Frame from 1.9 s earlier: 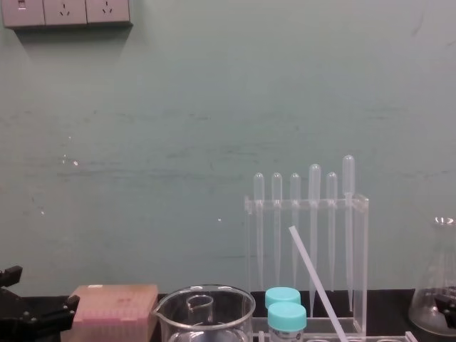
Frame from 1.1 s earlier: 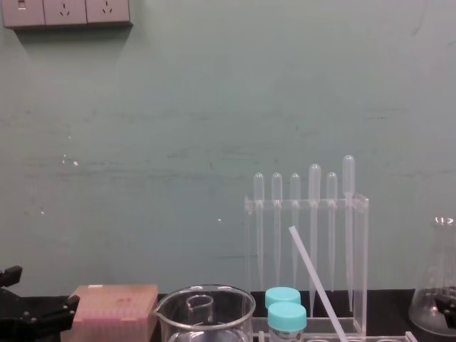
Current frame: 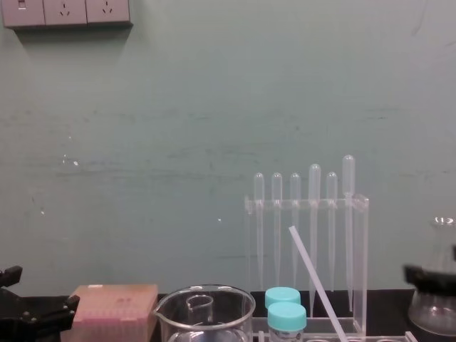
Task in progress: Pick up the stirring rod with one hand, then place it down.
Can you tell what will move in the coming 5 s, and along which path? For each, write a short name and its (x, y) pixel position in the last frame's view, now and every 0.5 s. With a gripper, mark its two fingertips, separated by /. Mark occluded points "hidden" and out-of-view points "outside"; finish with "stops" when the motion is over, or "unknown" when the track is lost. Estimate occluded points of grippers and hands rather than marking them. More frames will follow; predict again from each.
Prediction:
white stirring rod: (333, 316) (333, 316) (333, 316) (333, 316) (333, 316) (333, 310) (333, 300) (337, 261) (349, 184) (357, 145) (354, 149)
right gripper: (406, 274)/(455, 254) (332, 260)/(371, 243) (288, 263)/(322, 246) (285, 264)/(316, 247) (292, 260)/(311, 249) (299, 252)/(311, 245) (304, 241)/(314, 236) (319, 199)/(326, 196) (343, 119)/(349, 116) (353, 77)/(359, 74) (350, 81)/(356, 78)

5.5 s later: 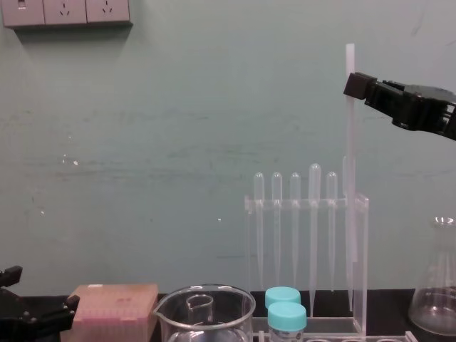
white stirring rod: (352, 152) (353, 153) (353, 155) (351, 158) (351, 171) (353, 218) (348, 245) (342, 266) (335, 277) (336, 284) (339, 291)
right gripper: (347, 85)/(353, 82) (347, 85)/(353, 82) (347, 87)/(353, 84) (345, 90)/(351, 87) (344, 103)/(350, 100) (343, 151)/(349, 148) (336, 178)/(342, 174) (328, 200)/(335, 196) (321, 212)/(327, 208) (321, 219)/(328, 216) (325, 227)/(331, 223)

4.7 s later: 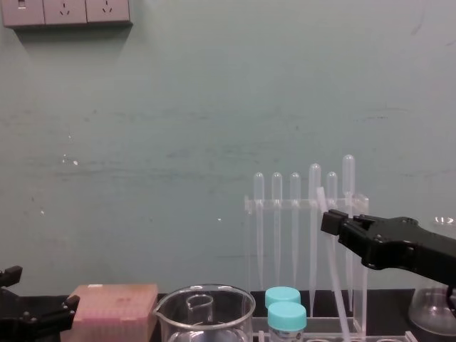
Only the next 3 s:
white stirring rod: (338, 286) (340, 295) (338, 303) (335, 304) (331, 316) stops
right gripper: (323, 222)/(330, 218) (326, 231)/(332, 227) (323, 240)/(329, 237) (319, 240)/(330, 235) (308, 242)/(335, 229) (375, 273)/(402, 258) (430, 298)/(455, 280)

